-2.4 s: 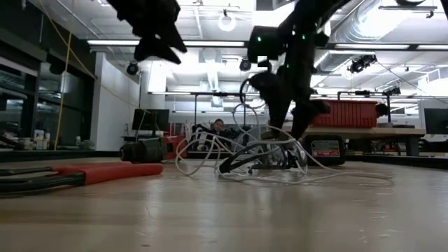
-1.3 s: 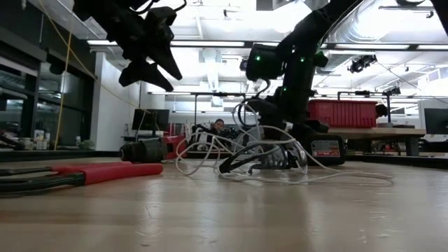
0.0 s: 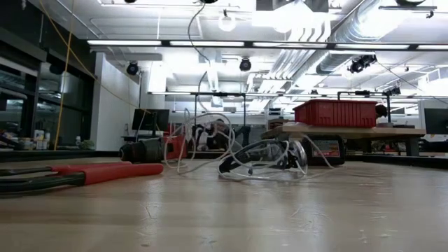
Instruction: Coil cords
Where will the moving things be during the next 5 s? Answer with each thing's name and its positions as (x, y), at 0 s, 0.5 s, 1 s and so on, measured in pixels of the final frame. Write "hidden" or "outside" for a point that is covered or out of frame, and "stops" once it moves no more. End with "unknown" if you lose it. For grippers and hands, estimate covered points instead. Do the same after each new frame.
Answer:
white cord: (234, 140) (234, 139) (233, 139) (234, 139) (233, 139) (230, 138) (214, 130) (217, 128) (217, 127) (216, 126) (220, 116)

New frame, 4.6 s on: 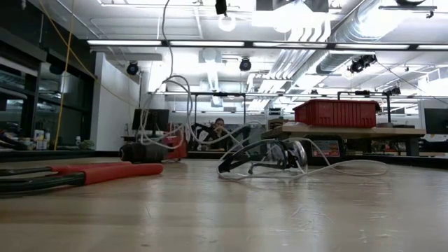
white cord: (216, 126) (221, 113) (242, 98) (242, 103) (256, 96) (260, 89) (255, 93) (244, 89) (238, 85) (245, 92) (236, 94)

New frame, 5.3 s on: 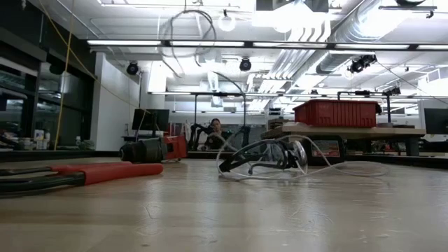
white cord: (230, 96) (236, 95) (230, 95) (228, 92) (230, 92) (232, 93) (234, 94) (233, 93) (233, 92) (233, 91) (235, 87)

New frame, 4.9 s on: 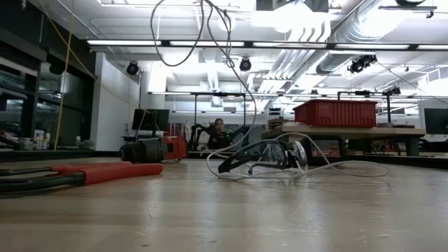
white cord: (233, 89) (244, 80) (244, 82) (237, 83) (234, 87) (230, 92) (227, 109) (224, 137) stops

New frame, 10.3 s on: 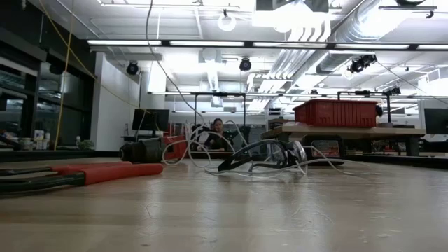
white cord: (219, 139) (227, 139) (231, 141) (229, 140) (229, 139) (227, 137) (225, 135) stops

